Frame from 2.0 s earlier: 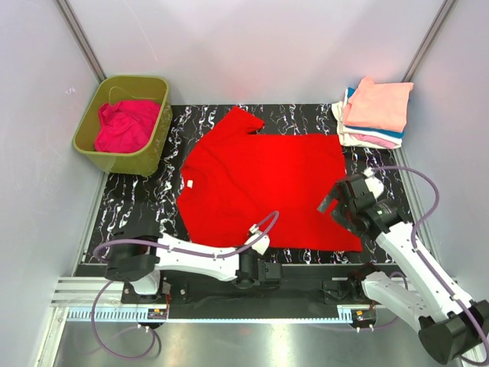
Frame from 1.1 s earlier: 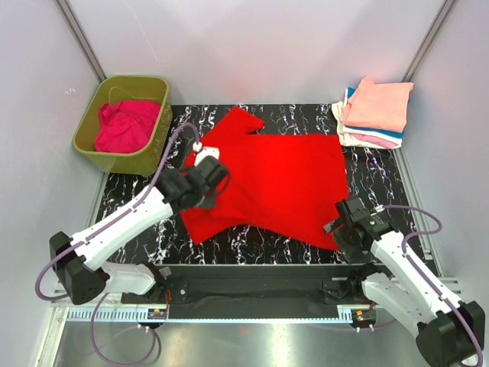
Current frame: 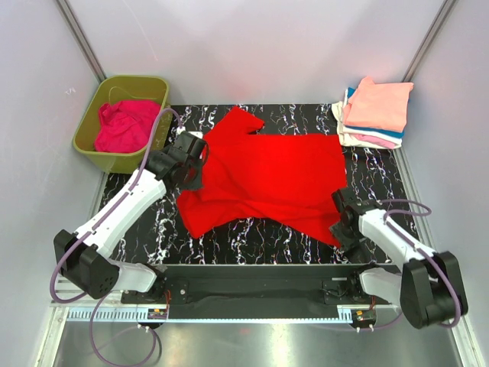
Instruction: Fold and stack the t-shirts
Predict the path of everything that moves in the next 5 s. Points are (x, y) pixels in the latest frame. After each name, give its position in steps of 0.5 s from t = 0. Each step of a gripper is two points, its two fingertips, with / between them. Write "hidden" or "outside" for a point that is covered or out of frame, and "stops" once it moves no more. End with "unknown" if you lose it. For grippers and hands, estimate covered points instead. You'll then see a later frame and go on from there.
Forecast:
red t-shirt: (264, 178) (264, 178) (267, 186) (268, 188) (267, 183) (267, 180) (268, 177) stops
left gripper: (199, 189)/(196, 190) (198, 188)/(195, 189) (205, 217)/(202, 217) (213, 220)/(210, 221) (221, 193)/(218, 194) (230, 176)/(227, 176) (228, 166)/(225, 165) (234, 162)/(231, 161) (244, 150)/(230, 147) (212, 208)/(191, 211) (201, 215)/(185, 220)
right gripper: (330, 229)/(342, 246) (331, 227)/(337, 240) (346, 228)/(350, 236) (351, 220)/(354, 226) (342, 203)/(346, 208) (341, 192)/(344, 196) (340, 190)/(343, 194) (345, 189)/(348, 194) (346, 180)/(358, 197) (345, 198)/(358, 220) (341, 206)/(354, 226)

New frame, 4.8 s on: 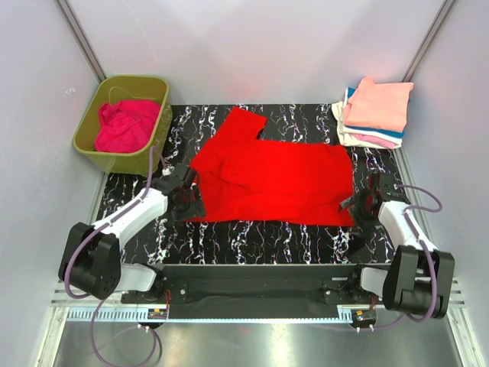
red t-shirt: (269, 176) (269, 176) (270, 177) (272, 180) (269, 186) stops
left gripper: (204, 216)/(186, 220) (195, 213)/(183, 219) (190, 215)/(186, 219) (189, 217)/(184, 221) (190, 203)/(179, 211) (192, 204)/(180, 212) (193, 215)/(185, 221) (194, 225)/(189, 229) (194, 225)/(189, 229) (206, 217)/(201, 219) (223, 206)/(217, 207)
right gripper: (340, 206)/(355, 226) (342, 206)/(353, 226) (353, 209)/(352, 217) (357, 205)/(360, 212) (342, 188)/(354, 203) (308, 187)/(322, 200) (261, 196)/(271, 202) (224, 202)/(230, 201) (248, 171)/(254, 172) (255, 183)/(262, 184) (256, 208)/(265, 210)

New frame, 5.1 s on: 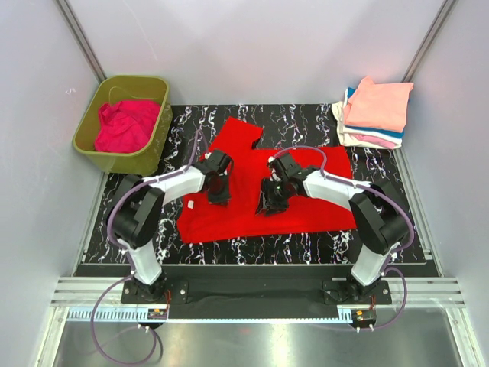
left gripper: (226, 203)/(220, 204) (222, 192)/(216, 193) (209, 149)/(200, 151) (217, 134)/(208, 141) (227, 121)/(216, 131) (232, 125)/(227, 131) (224, 128)/(221, 131) (220, 124)/(218, 126) (219, 125)/(217, 127) (219, 130)/(217, 132) (219, 136)/(217, 138)
right gripper: (257, 213)/(265, 215) (260, 222)/(268, 223) (262, 224)/(271, 225) (261, 228)/(277, 228) (260, 231)/(282, 231) (258, 230)/(280, 231) (277, 191)/(298, 202) (323, 151)/(340, 165) (335, 139)/(350, 152) (339, 142)/(347, 148) (341, 145)/(344, 148)

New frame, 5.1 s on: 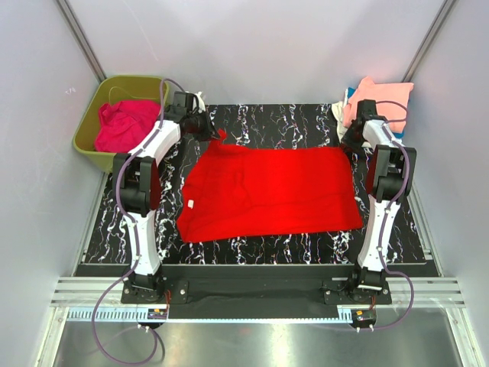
red t-shirt: (267, 191) (268, 191) (268, 191) (269, 195) (268, 202) (268, 204) (268, 205) (268, 205) (265, 197) (249, 200) (247, 200)
left gripper: (219, 137)/(217, 139) (219, 137)/(217, 139) (217, 139)/(215, 142) (208, 153)/(206, 156) (202, 170)/(199, 172) (199, 189)/(194, 191) (203, 205)/(189, 209) (206, 208)/(196, 211) (212, 184)/(205, 187) (244, 122)/(232, 134) (214, 129)/(197, 143)
right gripper: (341, 145)/(344, 148) (341, 145)/(344, 148) (345, 143)/(348, 146) (349, 153)/(352, 156) (355, 167)/(358, 170) (353, 174)/(358, 179) (340, 174)/(356, 184) (317, 172)/(338, 185) (304, 188)/(320, 199) (253, 184)/(275, 190) (245, 165)/(264, 167)

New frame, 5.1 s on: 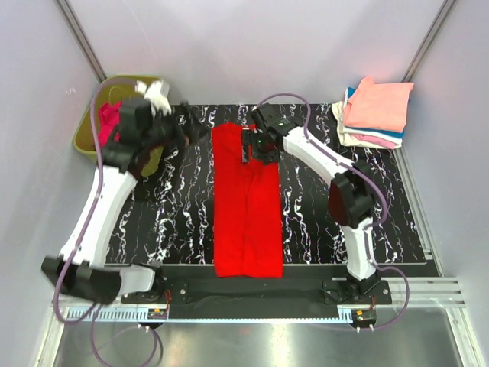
red t-shirt: (247, 200) (247, 200) (253, 181) (254, 175) (254, 175) (254, 175) (254, 175) (254, 175) (254, 176) (252, 182) (251, 171)
left gripper: (209, 131)/(191, 145) (197, 190)/(183, 204) (195, 195)/(182, 209) (199, 201)/(185, 214) (216, 215)/(203, 224) (228, 226)/(215, 233) (230, 233)/(218, 242) (233, 237)/(221, 244) (224, 243)/(221, 245) (221, 249)/(219, 251) (223, 217)/(220, 219)
right gripper: (244, 162)/(263, 164) (238, 162)/(256, 163) (247, 140)/(262, 144) (252, 122)/(268, 128) (270, 167)/(288, 175) (283, 217)/(298, 226) (282, 234)/(293, 242) (286, 238)/(289, 243) (286, 239)/(288, 242) (286, 241)/(288, 244) (286, 209)/(289, 212)

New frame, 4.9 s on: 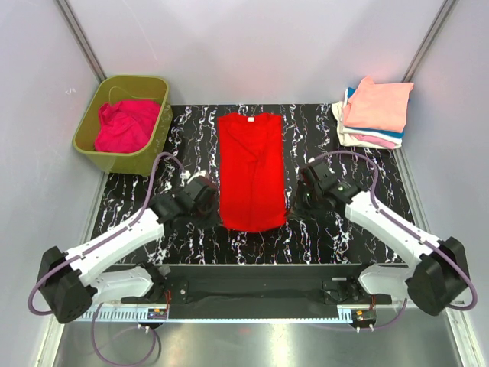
red t-shirt: (251, 172) (251, 161) (251, 158) (251, 158) (251, 158) (251, 158) (251, 158) (251, 158) (251, 158) (254, 166) (255, 193)
left gripper: (223, 222)/(221, 225) (220, 181)/(218, 183) (221, 160)/(219, 162) (221, 158)/(217, 161) (205, 124)/(190, 132) (214, 176)/(199, 184) (220, 198)/(209, 205) (224, 199)/(217, 204) (225, 199)/(222, 202) (231, 204)/(229, 207) (223, 228)/(221, 230)
right gripper: (287, 214)/(289, 217) (286, 175)/(288, 178) (284, 158)/(286, 160) (281, 153)/(284, 156) (289, 124)/(305, 136) (284, 172)/(297, 183) (279, 193)/(289, 201) (281, 196)/(286, 199) (281, 196)/(284, 199) (286, 202)/(289, 205) (293, 221)/(296, 224)

